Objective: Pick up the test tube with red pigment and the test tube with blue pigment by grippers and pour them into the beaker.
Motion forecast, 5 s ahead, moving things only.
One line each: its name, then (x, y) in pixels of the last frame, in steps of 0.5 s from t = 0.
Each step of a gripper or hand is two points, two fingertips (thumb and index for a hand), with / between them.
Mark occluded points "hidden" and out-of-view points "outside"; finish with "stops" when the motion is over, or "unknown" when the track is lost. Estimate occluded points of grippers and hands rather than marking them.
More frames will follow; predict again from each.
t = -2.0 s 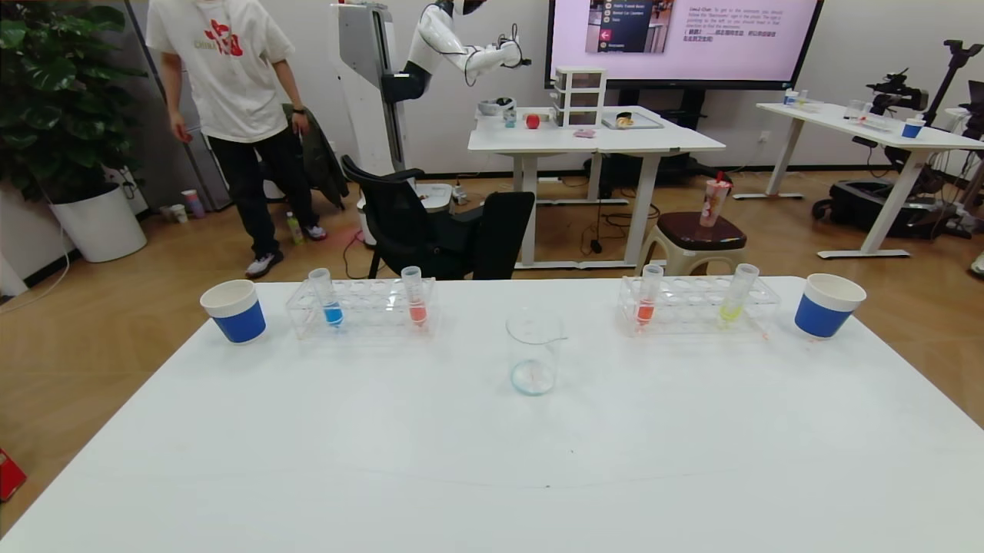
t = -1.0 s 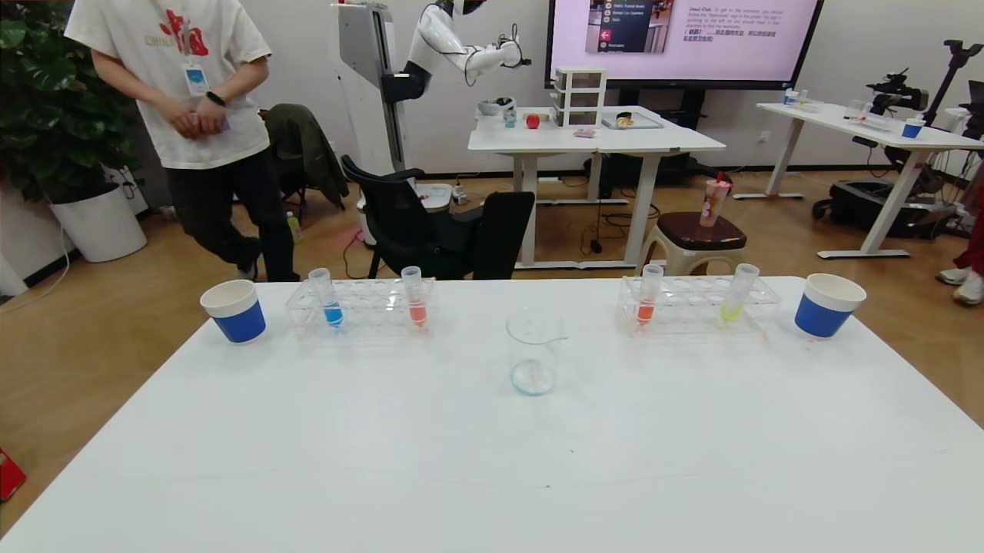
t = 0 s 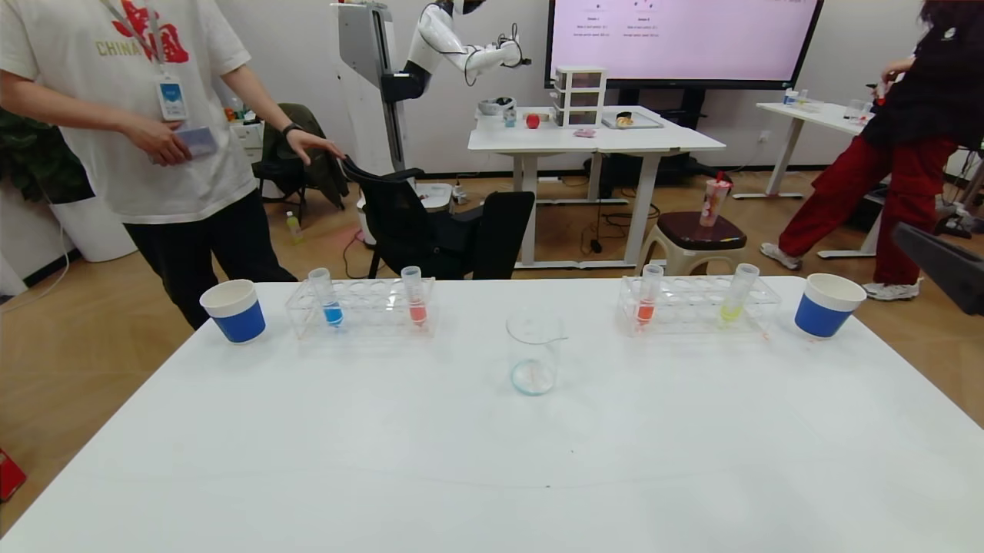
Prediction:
test tube with red pigment: (649, 296) (649, 296) (649, 296) (649, 296) (649, 296) (650, 293) (653, 277) (639, 254) (604, 239) (572, 247) (564, 256)
hand on the left: (183, 124)/(191, 155) (265, 131)/(269, 154) (374, 143)/(367, 163) (509, 140)/(499, 161) (684, 108)/(673, 131) outside outside outside outside outside outside
hand on the right: (307, 163)/(341, 157) (355, 183)/(375, 178) outside outside outside outside outside outside outside outside outside
robot's right gripper: (918, 223)/outside (696, 208)/(772, 200) (627, 251)/(689, 244) (621, 256)/(678, 254) (615, 266)/(670, 264) (634, 262)/(649, 262) (637, 247)/(653, 247) (638, 211)/(655, 210) (579, 210)/(595, 202) (544, 235)/(555, 218) (538, 248)/(547, 229)

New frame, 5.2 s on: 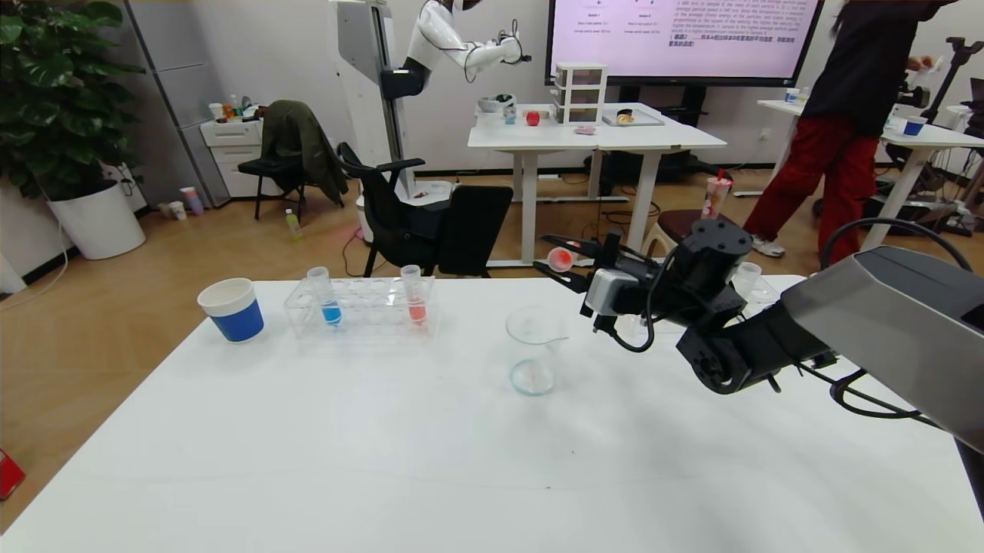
test tube with red pigment: (563, 258) (559, 255) (555, 253) (553, 253) (550, 260) (553, 251) (577, 231) (605, 242) (641, 247) (745, 217) (831, 214)
robot's right gripper: (536, 253)/(543, 233) (529, 257)/(534, 238) (528, 255)/(532, 238) (526, 259)/(529, 243) (522, 268)/(525, 254) (520, 272)/(523, 257) (549, 203)/(563, 185) (589, 206)/(607, 200) (620, 209)/(639, 205) (716, 184)/(735, 183) (841, 166)/(863, 166)

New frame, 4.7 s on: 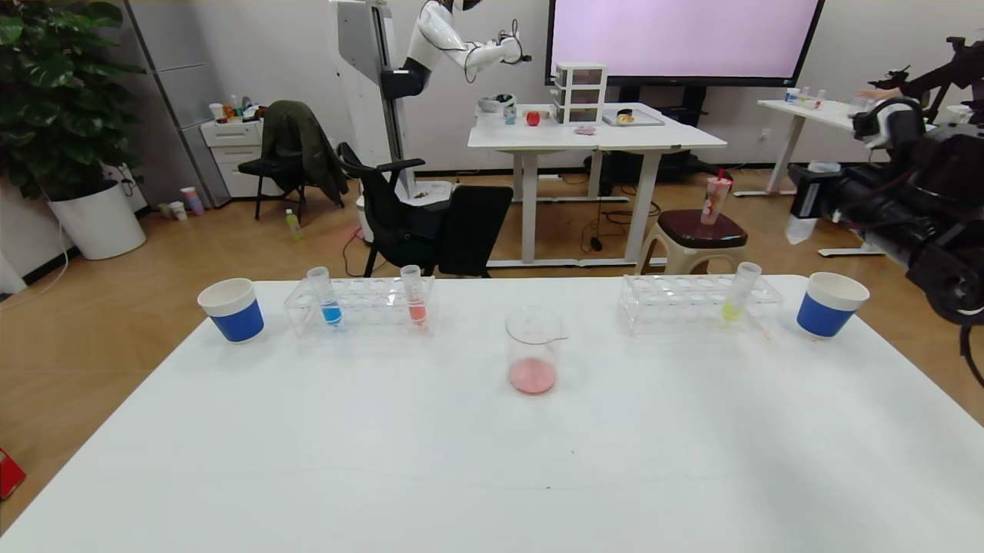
test tube with red pigment: (810, 203) (848, 225) (850, 251) (834, 279) (820, 300) stops
robot's right gripper: (790, 164)/(812, 163) (849, 183)/(871, 184) (846, 219)/(866, 220) (839, 245)/(861, 246) (807, 250)/(876, 255) (777, 198)/(847, 198) (703, 142)/(780, 136) (833, 54)/(943, 47) outside outside outside

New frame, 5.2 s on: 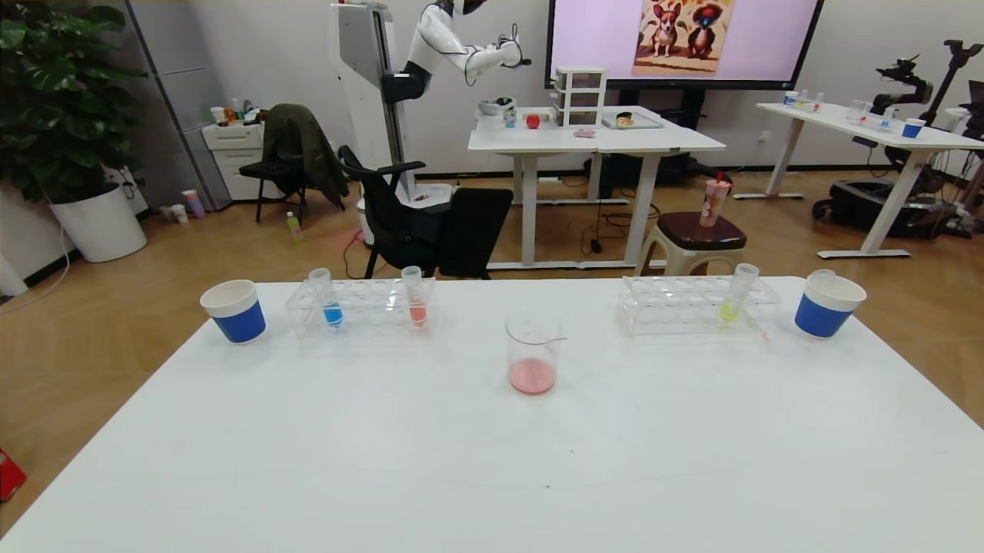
test tube with blue pigment: (327, 300) (327, 300) (327, 300) (327, 300) (327, 300) (327, 300) (327, 300) (327, 300) (327, 300) (328, 290) (331, 260)
robot's left gripper: outside outside outside outside/(17, 502) (66, 293)/(177, 301) (201, 276)/(283, 279) (255, 315)/(323, 316) (274, 290)/(337, 288) (294, 282)/(352, 279) (317, 279)/(331, 278) (315, 258)/(331, 257)

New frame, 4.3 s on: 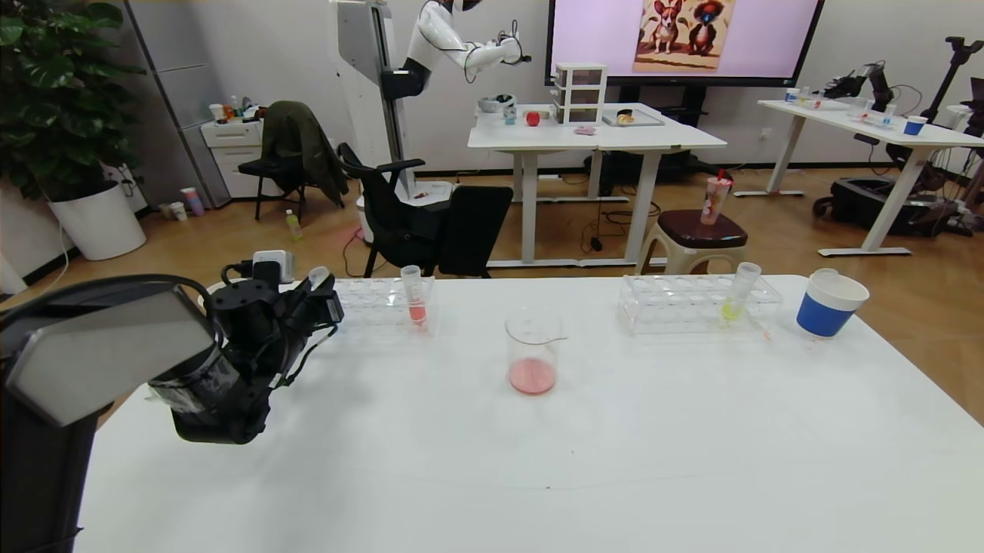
test tube with blue pigment: (327, 300) (330, 270) (333, 240) (367, 219) (461, 217) (494, 227) (505, 241) (516, 256) (520, 266) stops
robot's left gripper: (316, 279)/(332, 278) (317, 267)/(332, 266) (308, 224)/(324, 224) (353, 178)/(370, 179) (463, 179)/(480, 185) (524, 201)/(539, 216) (529, 235)/(538, 253) (538, 246)/(544, 264) (545, 264)/(549, 281) stops

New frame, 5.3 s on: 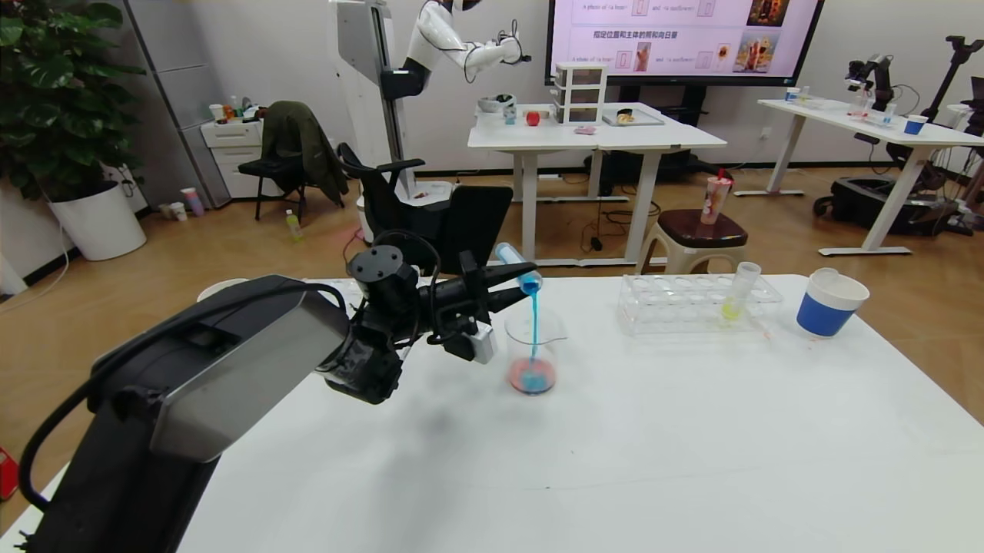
test tube with blue pigment: (518, 269) (517, 267) (518, 273) (517, 275) (497, 252) (464, 236) (451, 244) (392, 239) (272, 234) (212, 251) (218, 272)
robot's left gripper: (541, 269)/(543, 284) (537, 269)/(539, 283) (538, 279)/(538, 292) (540, 283)/(540, 295) (524, 242)/(531, 258) (460, 189)/(478, 196) (447, 217)/(467, 218) (403, 211)/(422, 211) (245, 203)/(265, 201) (184, 220)/(204, 216) (200, 246)/(218, 242)

